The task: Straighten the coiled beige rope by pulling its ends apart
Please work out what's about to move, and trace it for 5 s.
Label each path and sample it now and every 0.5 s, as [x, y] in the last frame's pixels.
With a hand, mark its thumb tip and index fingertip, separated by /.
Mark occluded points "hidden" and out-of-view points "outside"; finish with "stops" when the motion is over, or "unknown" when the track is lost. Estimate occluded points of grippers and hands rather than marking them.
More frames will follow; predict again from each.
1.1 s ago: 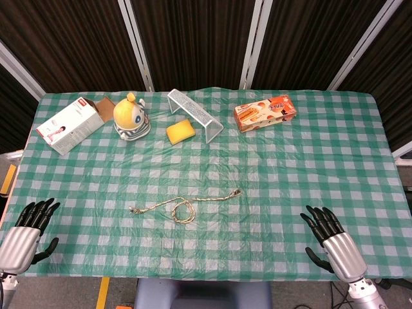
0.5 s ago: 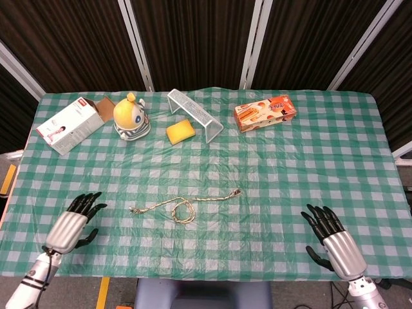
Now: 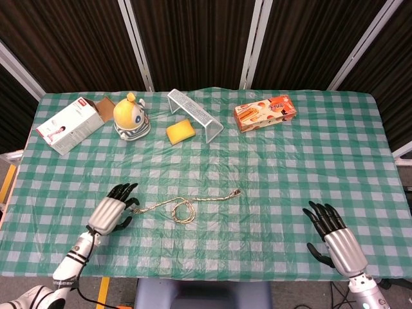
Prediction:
beige rope: [185, 207] [185, 207] [185, 207] [184, 207] [180, 208] [176, 208] [174, 208] [174, 208] [174, 206] [181, 200] [191, 194]
left hand: [131, 217]/[138, 204] [140, 213]/[144, 205] [138, 215]/[141, 209] [135, 216]/[137, 212] [127, 216]/[128, 212] [119, 215]/[120, 211] [116, 214]/[117, 210] [113, 213]/[114, 208] [98, 208]/[99, 204] [81, 204]/[82, 200] [76, 204]/[76, 200]
right hand: [308, 243]/[303, 209] [307, 245]/[301, 210] [306, 246]/[300, 212] [303, 245]/[295, 211] [272, 226]/[263, 200] [236, 201]/[228, 187] [231, 198]/[224, 186] [234, 195]/[229, 187] [251, 188]/[247, 181] [288, 183]/[286, 178] [309, 185]/[308, 179]

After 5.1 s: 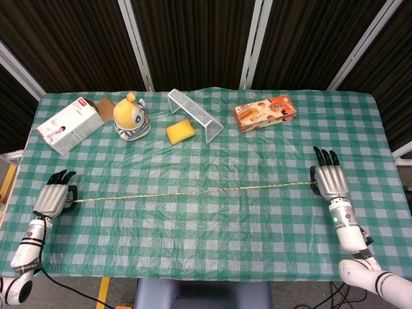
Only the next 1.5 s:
beige rope: [192, 192] [196, 197] [194, 199] [189, 200]
right hand: [313, 185]/[313, 180] [313, 189]/[312, 180] [313, 194]/[309, 164] [317, 200]/[314, 162]

